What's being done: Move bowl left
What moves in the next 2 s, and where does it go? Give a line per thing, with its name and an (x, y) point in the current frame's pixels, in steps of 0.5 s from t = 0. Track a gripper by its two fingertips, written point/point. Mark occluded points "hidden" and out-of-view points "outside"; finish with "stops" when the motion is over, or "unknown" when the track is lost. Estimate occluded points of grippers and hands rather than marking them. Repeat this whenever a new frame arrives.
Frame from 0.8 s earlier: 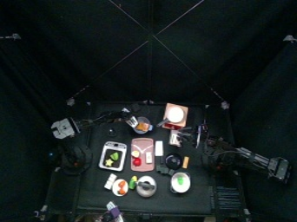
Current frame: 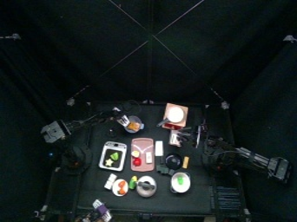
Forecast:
blue bowl with orange food: (133, 125) (125, 123) (119, 121) stops
robot's left gripper: (130, 117)/(132, 120) (118, 115)/(121, 117) (114, 114)/(117, 117) (112, 114)/(118, 118) (114, 112)/(120, 116)

